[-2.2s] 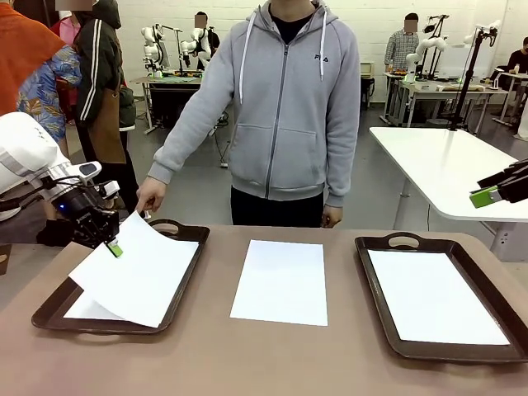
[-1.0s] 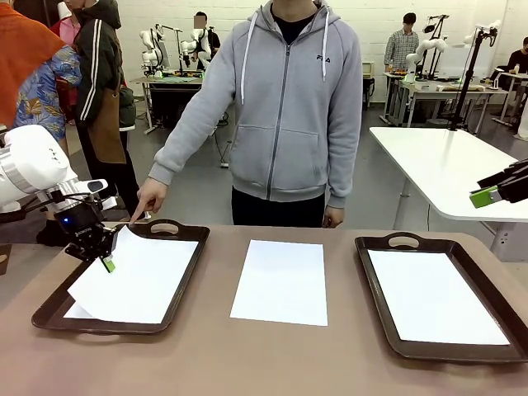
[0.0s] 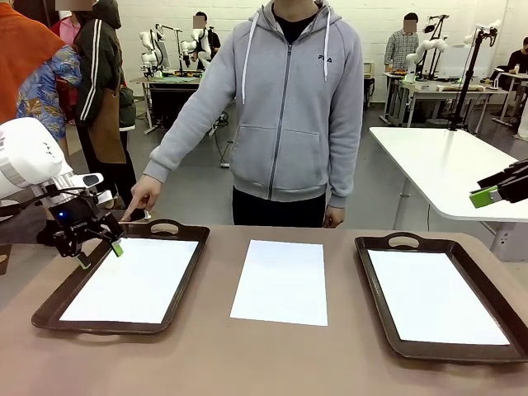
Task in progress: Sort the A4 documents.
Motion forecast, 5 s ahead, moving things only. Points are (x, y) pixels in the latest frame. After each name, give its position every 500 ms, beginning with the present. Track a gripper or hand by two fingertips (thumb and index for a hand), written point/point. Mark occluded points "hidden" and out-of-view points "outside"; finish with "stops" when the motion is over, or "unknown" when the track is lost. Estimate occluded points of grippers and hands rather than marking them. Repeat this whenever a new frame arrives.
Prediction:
hand on the left: (148, 209)/(123, 220) (200, 212)/(186, 219) (230, 217)/(223, 220) (229, 221)/(222, 224) (229, 221)/(222, 224) (229, 221)/(222, 224) (229, 221)/(222, 224) (229, 221)/(222, 224) (229, 221)/(222, 224) (227, 222)/(219, 224) (226, 211)/(222, 216)
hand on the right: (326, 224)/(331, 228) (326, 224)/(331, 228) (326, 224)/(331, 228) (326, 224)/(331, 228) (326, 224)/(331, 228) (326, 224)/(331, 228) (326, 224)/(331, 228) (326, 224)/(331, 228) (326, 224)/(331, 228) (326, 224)/(331, 228) (321, 209)/(326, 214)
robot's left gripper: (119, 257)/(90, 267) (122, 253)/(91, 264) (122, 253)/(91, 264) (122, 253)/(91, 264) (152, 221)/(123, 224) (134, 178)/(106, 178) (120, 158)/(99, 157) (124, 160)/(104, 150) (125, 163)/(105, 153) stops

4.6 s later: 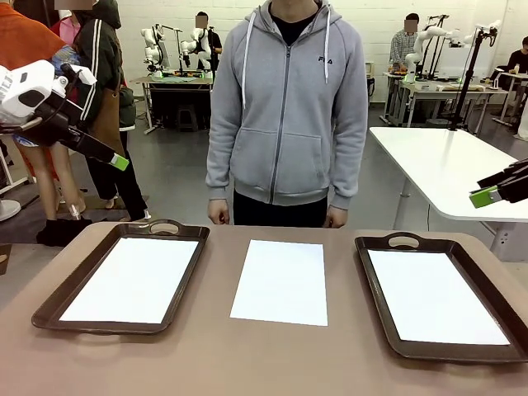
white A4 sheet: (283, 281) (283, 281) (283, 281) (285, 241) (287, 206) (289, 197) (291, 192) (288, 189) (286, 185) stops
hand on the left: (226, 222)/(219, 224) (226, 209)/(223, 214) (262, 247)/(243, 249) (261, 216)/(247, 218) (260, 189)/(249, 192) (261, 179)/(251, 185) (261, 174)/(251, 181) (254, 174)/(247, 181) (189, 196)/(172, 209) (168, 201)/(146, 217) (162, 202)/(138, 219)
hand on the right: (326, 224)/(332, 228) (320, 205)/(324, 210) (318, 238)/(328, 255) (315, 212)/(325, 223) (314, 190)/(324, 196) (317, 183)/(328, 189) (319, 178)/(330, 184) stops

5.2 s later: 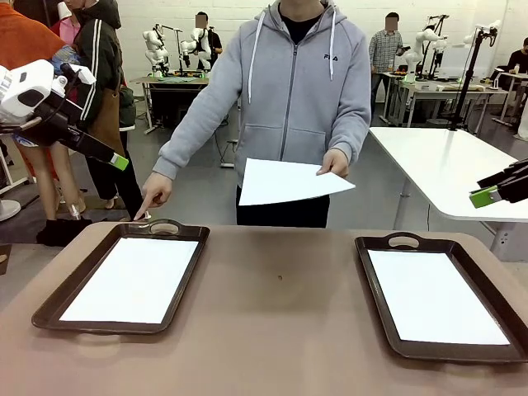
robot's left gripper: (125, 166)/(104, 156) (137, 171)/(117, 169) (185, 176)/(171, 192) (224, 169)/(215, 197) (234, 156)/(230, 189) (248, 159)/(244, 192) (254, 163)/(251, 195) (258, 166)/(257, 185) (258, 170)/(257, 181) (258, 175)/(258, 176) (257, 176)/(257, 176)

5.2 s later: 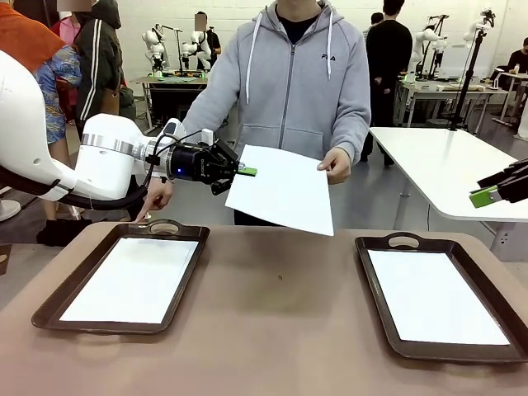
white A4 sheet: (282, 187) (262, 193) (253, 201) (246, 209) (216, 223) (170, 242) (159, 252) (152, 256) (147, 264) (143, 274) (139, 274)
hand on the right: (318, 168)/(327, 173) (311, 202)/(319, 208) (314, 212)/(321, 218) (320, 217)/(325, 221) stops
robot's left gripper: (257, 176)/(257, 176) (257, 176)/(257, 176) (257, 176)/(257, 176) (252, 180)/(252, 180) (196, 208)/(196, 209) (164, 218)/(163, 218) (148, 227)/(148, 227) (136, 234)/(136, 234) (130, 239)/(130, 240) (126, 257)/(125, 258) (118, 261)/(117, 261)

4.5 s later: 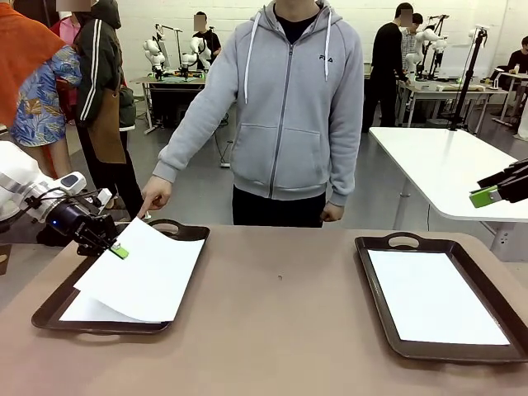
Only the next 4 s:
white A4 sheet: (143, 274) (139, 274) (134, 274) (133, 275) stops
robot's left gripper: (126, 257)/(125, 258) (118, 261)/(117, 261) (114, 263)/(113, 263) (117, 263)/(111, 267) (119, 258)/(100, 270) (113, 255)/(87, 268) (116, 249)/(89, 264) stops

